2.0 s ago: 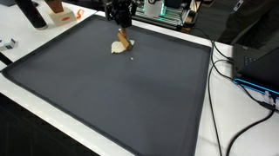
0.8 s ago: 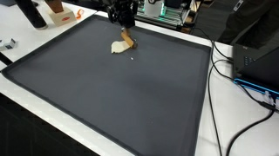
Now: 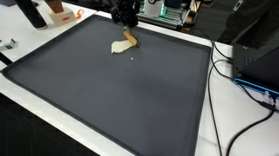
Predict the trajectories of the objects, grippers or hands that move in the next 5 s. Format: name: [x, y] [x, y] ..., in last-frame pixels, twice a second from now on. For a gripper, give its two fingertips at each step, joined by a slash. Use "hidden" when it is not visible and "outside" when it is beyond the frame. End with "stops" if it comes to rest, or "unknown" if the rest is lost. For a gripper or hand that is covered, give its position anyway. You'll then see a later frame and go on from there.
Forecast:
wooden hand roller: [130, 34] [131, 33] [129, 34] [126, 36] [122, 38] [119, 38] [116, 37] [112, 36] [109, 31] [110, 24] [113, 17]
black robot gripper: [129, 24]/[132, 27] [129, 24]/[132, 27] [127, 24]/[130, 27] [124, 25]/[127, 28] [121, 25]/[123, 28] [118, 25]/[120, 28] [115, 23]/[116, 27] [111, 22]/[111, 25] [108, 16]/[106, 19] [110, 8]/[106, 11] [113, 1]/[108, 2]

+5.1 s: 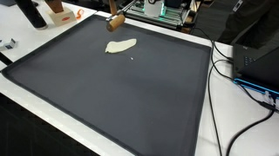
wooden hand roller: [114, 15] [122, 10] [128, 9] [129, 11] [129, 15] [129, 19] [131, 23] [131, 26] [130, 28] [130, 28] [127, 26]
black robot gripper: [113, 0]/[109, 0] outside outside outside outside [123, 2]/[118, 4] [124, 6]/[119, 9] [124, 9]/[119, 13] [123, 11]/[119, 14] [123, 12]/[119, 15] [123, 10]/[118, 13]

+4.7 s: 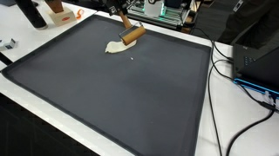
wooden hand roller: [129, 29] [126, 24] [123, 17] [115, 11] [110, 7] [107, 11] [109, 14] [110, 18] [111, 21] [111, 23] [112, 25]
black robot gripper: [123, 12]/[119, 15] [122, 8]/[117, 10] [121, 2]/[115, 4] outside outside [110, 2]/[105, 1] [112, 6]/[106, 6] [113, 11]/[108, 11] [114, 15]/[109, 15] [114, 18]/[109, 18] [115, 20]/[109, 21]

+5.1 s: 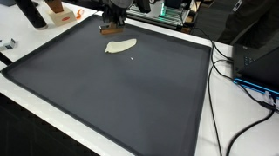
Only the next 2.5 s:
wooden hand roller: [112, 26] [111, 27] [111, 28] [110, 32] [111, 27] [114, 20]
black robot gripper: [115, 21]/[109, 21] [114, 21]/[109, 23] [114, 22]/[109, 24] [112, 24]/[108, 27] [113, 15]/[109, 18] [114, 3]/[110, 6]

